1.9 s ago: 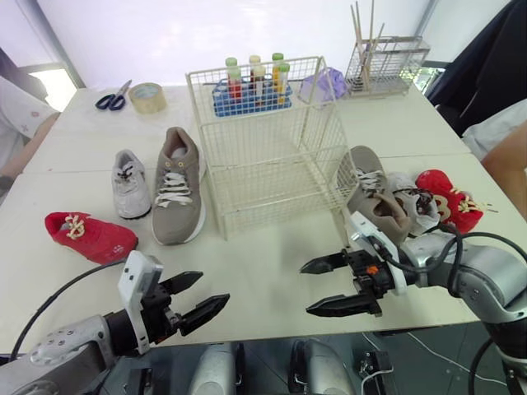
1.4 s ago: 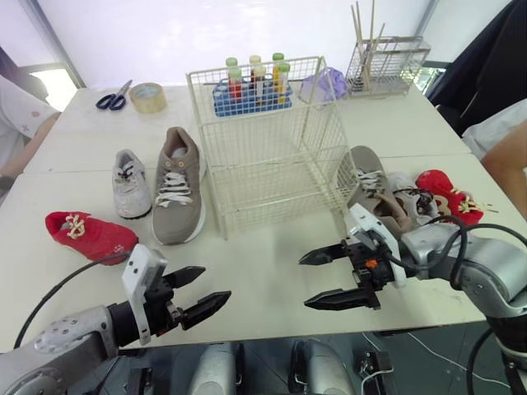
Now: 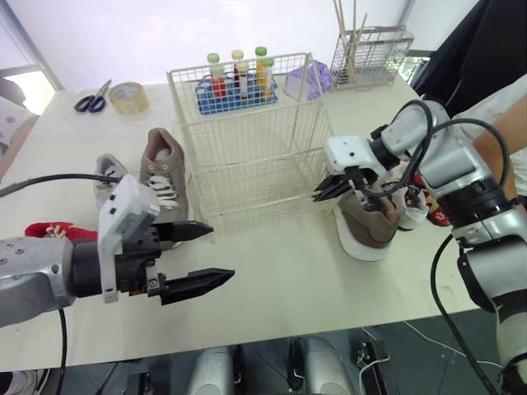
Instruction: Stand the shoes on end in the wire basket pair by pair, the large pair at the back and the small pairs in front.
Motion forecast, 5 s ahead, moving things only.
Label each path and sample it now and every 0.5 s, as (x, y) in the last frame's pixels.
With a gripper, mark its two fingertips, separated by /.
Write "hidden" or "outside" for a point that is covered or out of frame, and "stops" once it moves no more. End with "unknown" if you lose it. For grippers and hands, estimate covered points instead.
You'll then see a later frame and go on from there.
white wire basket: (254, 148) (260, 156) (262, 159) (266, 159) (268, 160) (259, 160) (259, 160) (260, 162) (259, 159) (255, 158) (254, 157)
large grey sneaker: (361, 201) (363, 201) (364, 201) (367, 201) (370, 203) (361, 200) (357, 198) (366, 179) (394, 97) (284, 67) (272, 142)
small white shoe: (114, 188) (119, 187) (120, 187) (124, 186) (126, 186) (119, 188) (119, 188) (119, 188) (118, 188) (111, 190) (110, 191)
left gripper: (213, 229)/(235, 272) (211, 230)/(230, 273) (212, 233)/(230, 276) (224, 233)/(239, 276) (261, 240)/(270, 287) (258, 249)/(269, 295) (251, 260)/(266, 305) (248, 260)/(263, 304) (241, 243)/(253, 283) (196, 209)/(211, 240) (159, 167)/(159, 194)
right gripper: (313, 192)/(313, 200) (312, 209)/(312, 218) (309, 215)/(311, 233) (333, 196)/(332, 225) (419, 204)/(392, 220) (405, 229)/(371, 238) (386, 216)/(361, 221) (389, 189)/(378, 191) (429, 102)/(423, 105) (359, 16)/(362, 40) (333, 89)/(339, 110)

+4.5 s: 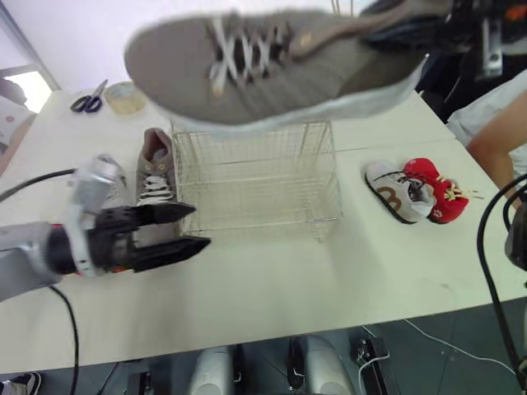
large grey sneaker: (284, 67) (272, 142) (276, 171) (283, 167) (263, 127) (248, 88) (252, 82) (253, 86) (254, 91) (263, 73) (278, 42)
left gripper: (196, 209)/(211, 240) (159, 167)/(159, 194) (181, 159)/(182, 196) (215, 174)/(223, 205) (216, 163)/(225, 175) (219, 137)/(227, 140) (225, 133)/(234, 136) (229, 137)/(238, 140) (232, 140)/(241, 144) (222, 138)/(235, 149) (199, 133)/(214, 155)
right gripper: (359, 16)/(362, 40) (333, 89)/(339, 110) (333, 117)/(340, 138) (340, 97)/(349, 133) (356, 55)/(364, 100) (336, 107)/(327, 101) (317, 92)/(309, 84) (306, 91)/(298, 84) (298, 90)/(289, 84) (309, 64)/(300, 59) (328, 22)/(319, 22)

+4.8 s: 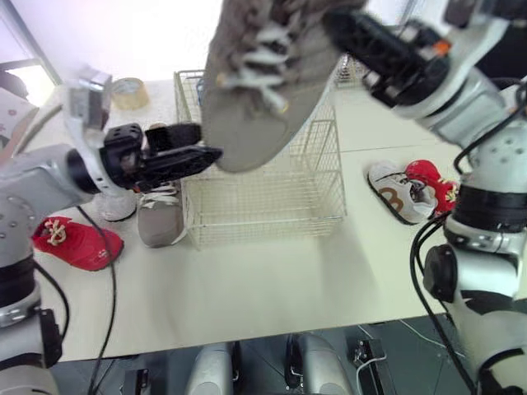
white wire basket: (259, 157) (256, 157) (252, 156) (252, 156) (252, 156) (249, 157) (260, 156) stops
large grey sneaker: (276, 41) (282, 43) (288, 45) (274, 89) (285, 89) (282, 90) (295, 90) stops
large grey sneaker: (161, 187) (158, 188) (155, 189) (155, 189) (155, 189) (152, 190) (162, 186) (162, 183) (160, 180) (159, 113) (158, 4)
small white shoe: (115, 186) (112, 188) (109, 190) (109, 190) (109, 190) (105, 192) (115, 186) stops
left gripper: (206, 132)/(222, 153) (188, 136)/(203, 157) (170, 140)/(183, 161) (172, 138)/(186, 159) (178, 141)/(193, 160) (159, 126)/(177, 146) (135, 154)/(145, 160) (141, 163)/(148, 166) (154, 166)/(160, 169) (151, 105)/(160, 106) (136, 0)/(152, 0)
right gripper: (329, 25)/(322, 18) (326, 19)/(315, 28) (323, 13)/(309, 37) (314, 31)/(303, 63) (332, 39)/(316, 80) (416, 0)/(393, 29) (322, 123)/(343, 178) (309, 159)/(337, 221) (316, 174)/(342, 237) (332, 154)/(345, 214) (352, 110)/(347, 164)

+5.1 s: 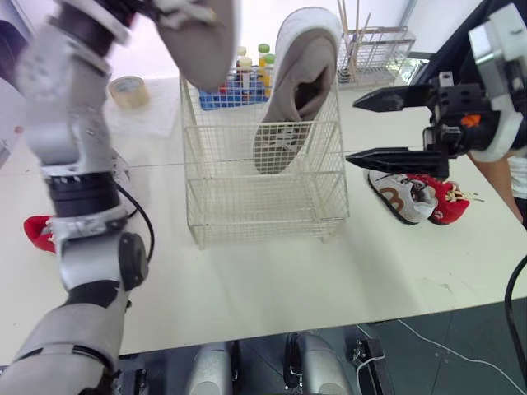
large grey sneaker: (194, 15) (222, 50) (220, 72) (215, 85) (211, 93) (213, 96) (212, 99) (210, 100) (209, 100) (206, 100) (203, 98)
small white shoe: (402, 193) (403, 194) (403, 194) (402, 194) (400, 193) (401, 194) (400, 194) (398, 192) (394, 188) (393, 184) (394, 140)
left gripper: (174, 0)/(189, 0) (190, 13)/(210, 27) (172, 42)/(222, 71) (152, 17)/(207, 50) (136, 32)/(185, 57) (228, 191)/(255, 230) (259, 226)/(282, 270) (255, 221)/(281, 262) (252, 220)/(277, 259) (249, 219)/(275, 259) (225, 199)/(250, 234)
right gripper: (352, 105)/(345, 157) (353, 103)/(344, 154) (351, 101)/(344, 152) (346, 106)/(340, 155) (361, 121)/(351, 159) (433, 168)/(404, 178) (443, 199)/(410, 204) (428, 197)/(396, 202) (412, 196)/(380, 205) (403, 187)/(375, 192) (402, 139)/(380, 142)

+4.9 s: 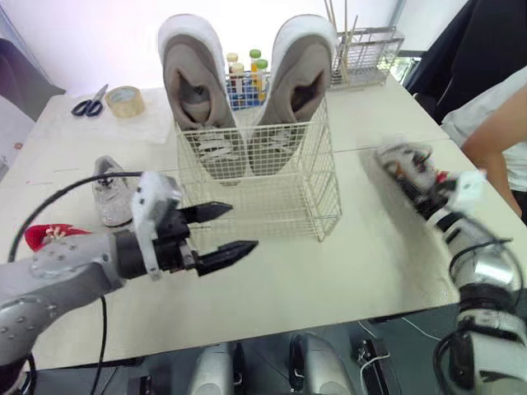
large grey sneaker: (292, 95) (292, 93) (295, 90) (296, 90) (296, 90) (297, 90) (301, 91) (304, 91) (303, 91) stops
small white shoe: (406, 168) (346, 29) (292, 137) (272, 191) (270, 197) (266, 153) (260, 92) (273, 99) (278, 100) (313, 99) (324, 116)
left gripper: (233, 207)/(259, 243) (195, 170)/(215, 198) (181, 130)/(182, 160) (223, 158)/(216, 195) (242, 179)/(244, 207) (236, 156)/(247, 167) (234, 117)/(243, 119) (246, 121)/(256, 124) (249, 123)/(259, 126) (213, 142)/(221, 160) (189, 155)/(199, 181)
right gripper: (412, 167)/(387, 169) (365, 28)/(353, 36) (314, 88)/(343, 136) (288, 134)/(331, 179) (277, 137)/(329, 184) (313, 101)/(344, 125) (352, 65)/(354, 44) (326, 81)/(329, 53) (303, 76)/(295, 68) (332, 79)/(323, 87) (339, 98)/(331, 116)

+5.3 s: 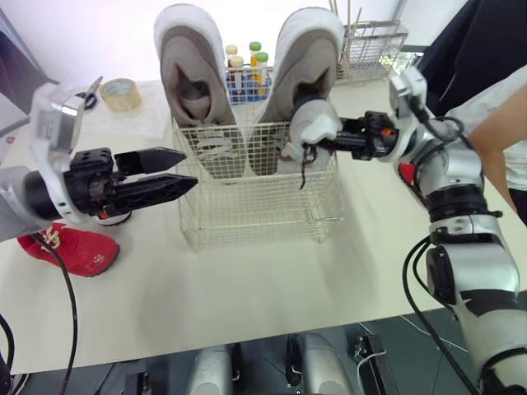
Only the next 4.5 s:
white wire basket: (256, 157) (258, 157) (259, 157) (261, 157) (262, 157) (263, 157) (264, 157) (267, 157) stops
large grey sneaker: (297, 90) (298, 91) (300, 91) (301, 91) (302, 91) (303, 91) (304, 92) (307, 93) stops
large grey sneaker: (202, 94) (203, 94) (205, 93) (207, 92) (209, 92) (209, 91) (211, 93) (216, 93) (219, 94) (220, 91)
small white shoe: (309, 142) (300, 151) (302, 151) (304, 151) (305, 151) (305, 151) (306, 151) (309, 152) (310, 152) (310, 148)
small white shoe: (110, 190) (111, 189) (112, 188) (113, 187) (105, 169) (91, 140) (109, 43) (179, 61) (229, 100) (230, 110)
left gripper: (187, 156)/(198, 181) (189, 157)/(201, 180) (145, 165)/(156, 180) (102, 173)/(112, 179) (82, 161)/(89, 164) (76, 136)/(82, 141) (73, 26)/(87, 27) (143, 55)/(158, 58) (198, 105)/(212, 112) (202, 115)/(216, 122)
right gripper: (323, 124)/(316, 142) (315, 117)/(316, 150) (311, 141)/(319, 185) (306, 166)/(322, 221) (305, 174)/(322, 233) (305, 171)/(319, 229) (322, 142)/(325, 190) (330, 136)/(332, 179) (337, 136)/(338, 176) (342, 151)/(343, 190)

